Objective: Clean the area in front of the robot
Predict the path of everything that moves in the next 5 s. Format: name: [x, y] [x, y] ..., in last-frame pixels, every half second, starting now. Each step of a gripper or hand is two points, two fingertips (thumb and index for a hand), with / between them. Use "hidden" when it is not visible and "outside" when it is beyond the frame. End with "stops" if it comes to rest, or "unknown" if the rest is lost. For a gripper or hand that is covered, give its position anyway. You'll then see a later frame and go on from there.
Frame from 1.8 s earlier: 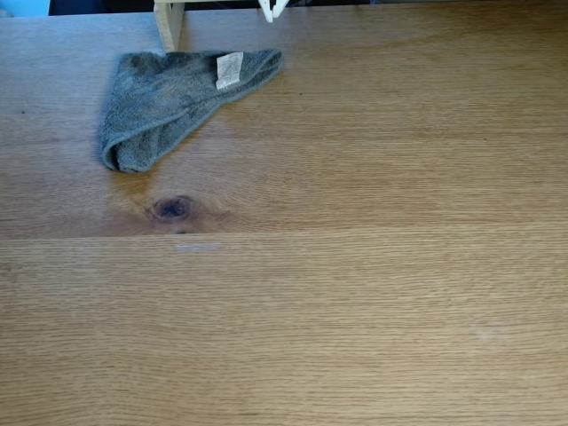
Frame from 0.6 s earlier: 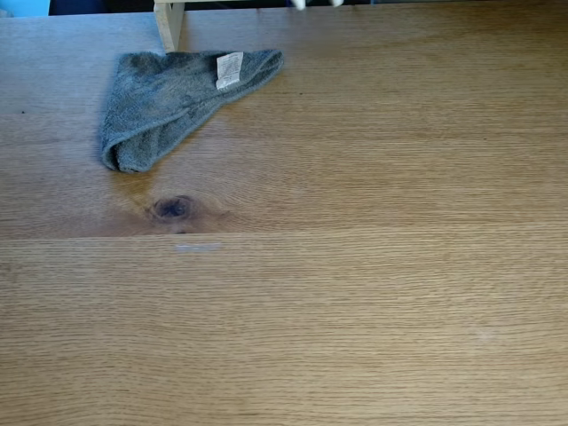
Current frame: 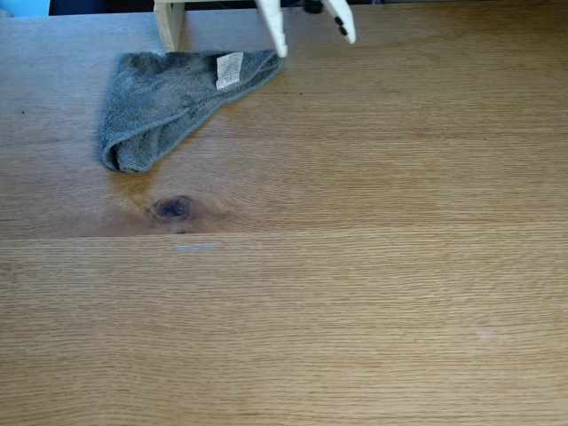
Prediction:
grey cloth with white label: [171, 99] [171, 99] [170, 100] [156, 109] [197, 148] [252, 194] [276, 216] [252, 202] [227, 193] [201, 206] [174, 218]
white robot gripper: [283, 56]/[352, 42] [160, 71]/[235, 75] [138, 93]/[210, 98] [141, 103]/[165, 105] [183, 140]/[196, 137] [233, 183]/[250, 177] [253, 205]/[270, 198] [226, 194]/[241, 190] [199, 186]/[212, 186] [172, 196]/[186, 195] [146, 206]/[160, 205]
human hand: outside [506, 2]/[493, 5] [501, 32]/[486, 37] [518, 34]/[499, 47] outside outside outside outside outside outside outside

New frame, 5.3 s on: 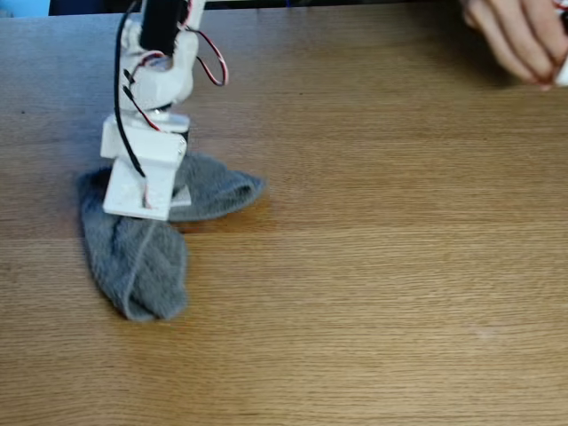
grey cloth with white label: [158, 226] [190, 231] [222, 237] [219, 232] [164, 213] [141, 149] [145, 99] [154, 99] stops
white robot gripper: [130, 211]/[144, 210] [163, 216]/[179, 213] [196, 221]/[213, 216] [193, 212]/[211, 209] [138, 184]/[152, 184] [116, 122]/[133, 124] [115, 85]/[136, 88] [104, 61]/[145, 74] [220, 60]/[226, 57] [263, 33]/[269, 29] [276, 25]/[281, 21]
human hand: [565, 59]/[554, 82] [566, 90]/[557, 112] [566, 121]/[560, 143] [566, 140]/[562, 162] outside outside outside outside outside outside outside

